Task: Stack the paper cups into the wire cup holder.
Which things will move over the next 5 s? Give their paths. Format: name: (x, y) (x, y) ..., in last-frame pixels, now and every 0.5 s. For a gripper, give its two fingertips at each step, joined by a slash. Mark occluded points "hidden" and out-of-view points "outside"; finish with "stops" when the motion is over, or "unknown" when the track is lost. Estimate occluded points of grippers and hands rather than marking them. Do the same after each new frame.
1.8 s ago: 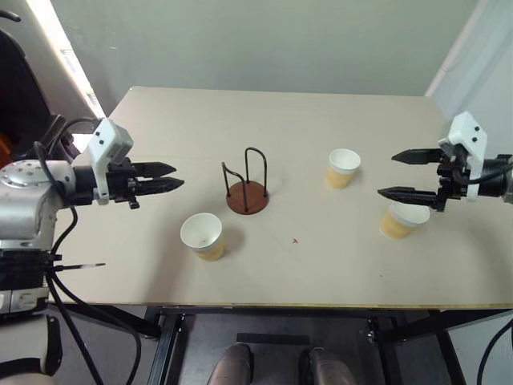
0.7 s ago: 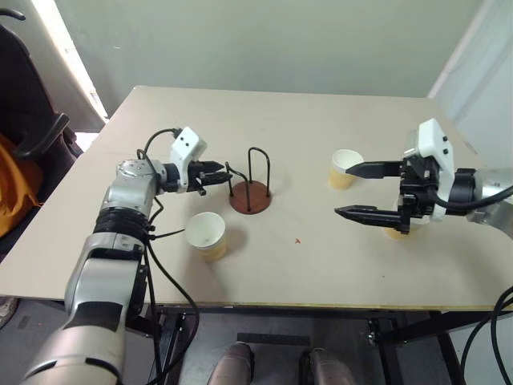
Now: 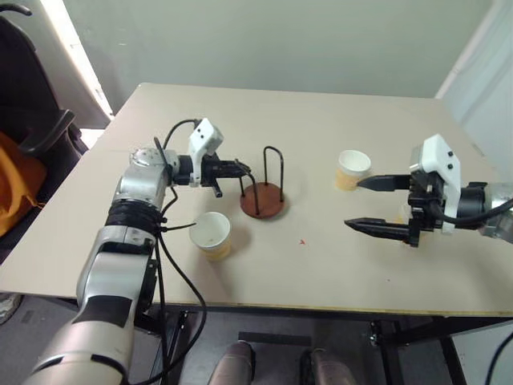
wire cup holder with wooden base: (261, 188) (290, 222) (302, 237) (304, 239) (305, 240) (302, 239) (301, 238) (298, 239) (295, 238) (292, 238) (291, 240)
yellow and white paper cup: (410, 222) (412, 222) (412, 221) (413, 219) (414, 218) (410, 216) (407, 201) (334, 195) (314, 201) (296, 225) (291, 233)
yellow and white paper cup: (352, 170) (352, 170) (352, 170) (352, 170) (351, 170) (348, 169) (345, 168) (342, 167) (338, 167) stops
yellow and white paper cup: (212, 236) (213, 236) (214, 236) (213, 238) (213, 238) (211, 239) (209, 239) (205, 240) (203, 241) (201, 241) (197, 244)
left gripper: (249, 168)/(251, 172) (281, 197)/(283, 202) (286, 203)/(288, 216) (275, 193)/(275, 219) (259, 174)/(259, 212) (263, 175)/(263, 216) (264, 176)/(265, 218) (256, 172)/(258, 215) (218, 178)/(222, 221) (206, 167)/(216, 208) (213, 166)/(228, 202)
right gripper: (357, 184)/(344, 221) (362, 207)/(353, 245) (379, 213)/(370, 251) (403, 208)/(391, 244) (423, 205)/(410, 235) (416, 209)/(406, 227) (412, 201)/(402, 209) (347, 195)/(340, 209) (324, 204)/(320, 218) (312, 161)/(319, 199) (323, 153)/(324, 182)

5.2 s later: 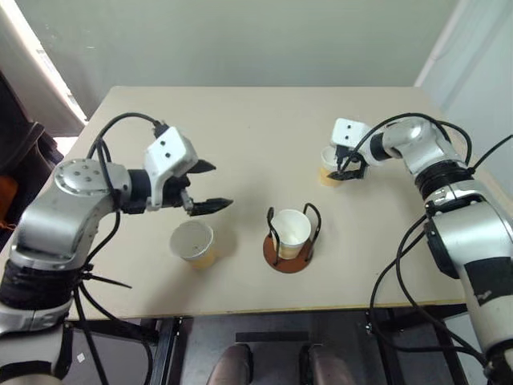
yellow and white paper cup: (334, 166) (332, 166) (338, 159) (315, 151) (299, 186) (299, 190) (293, 204) (287, 226) (290, 225) (293, 225) (298, 226)
yellow and white paper cup: (195, 245) (197, 242) (197, 242) (194, 244) (195, 241) (195, 241) (195, 241) (195, 241) (196, 240) (196, 240) (218, 200)
left gripper: (216, 168)/(233, 201) (213, 174)/(229, 209) (214, 172)/(231, 207) (214, 179)/(221, 222) (211, 186)/(218, 228) (211, 187)/(219, 229) (210, 187)/(217, 230) (201, 180)/(200, 223) (210, 206)/(196, 237) (209, 231)/(205, 235) (225, 180)/(220, 184)
right gripper: (330, 155)/(326, 176) (322, 166)/(317, 183) (333, 161)/(329, 168) (319, 159)/(312, 173) (304, 199)/(302, 212) (304, 201)/(302, 214) (298, 196)/(302, 219) (283, 169)/(302, 212) (290, 178)/(293, 222) (317, 209)/(318, 257) (374, 209)/(374, 262)

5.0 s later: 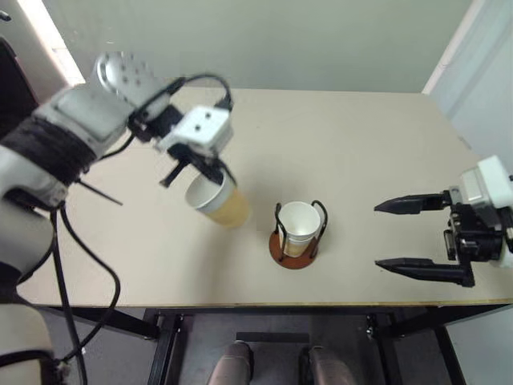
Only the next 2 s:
wire cup holder with wooden base: (296, 237) (303, 241) stops
yellow and white paper cup: (297, 233) (305, 237) stops
yellow and white paper cup: (298, 226) (307, 230) stops
yellow and white paper cup: (218, 200) (287, 189) (298, 198) (306, 209) (310, 222)
left gripper: (225, 180)/(220, 184) (298, 168)/(293, 173) (314, 182)/(309, 186) (325, 188)/(315, 198) (335, 186)/(311, 207)
right gripper: (374, 209)/(374, 262) (368, 210)/(370, 267) (369, 215)/(371, 275) stops

